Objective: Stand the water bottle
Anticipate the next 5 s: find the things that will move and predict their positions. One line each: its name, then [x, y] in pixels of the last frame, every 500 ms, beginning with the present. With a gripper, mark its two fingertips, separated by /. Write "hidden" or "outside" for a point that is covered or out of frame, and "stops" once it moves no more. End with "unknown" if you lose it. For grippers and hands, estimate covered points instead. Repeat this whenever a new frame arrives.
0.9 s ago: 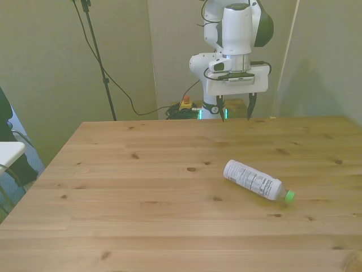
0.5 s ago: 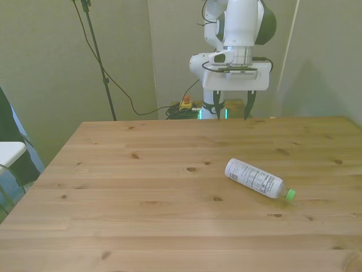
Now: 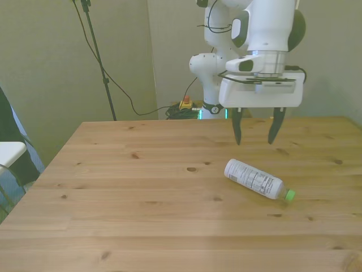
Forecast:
water bottle with green cap: [257, 180] [257, 181] [257, 181] [257, 180] [259, 179] [259, 177] [257, 173] [258, 176] [257, 182] [263, 186] [268, 188]
gripper: [236, 140]/[264, 139] [263, 162]/[292, 159] [277, 193]/[303, 184] [282, 198]/[305, 188] [273, 196]/[296, 187] [272, 193]/[287, 187] [272, 192]/[279, 190] [270, 192]/[278, 191] [267, 176]/[277, 178] [268, 175]/[278, 178] [281, 162]/[292, 167]

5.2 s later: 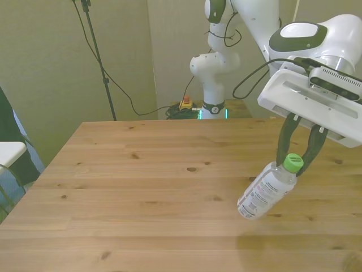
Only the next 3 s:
water bottle with green cap: [269, 189] [271, 198] [275, 207] [279, 214] stops
gripper: [285, 163]/[296, 169] [277, 170]/[289, 175] [282, 176]/[294, 180] [286, 185]/[298, 188] [279, 185]/[298, 191] [266, 156]/[311, 168] [274, 124]/[313, 130]

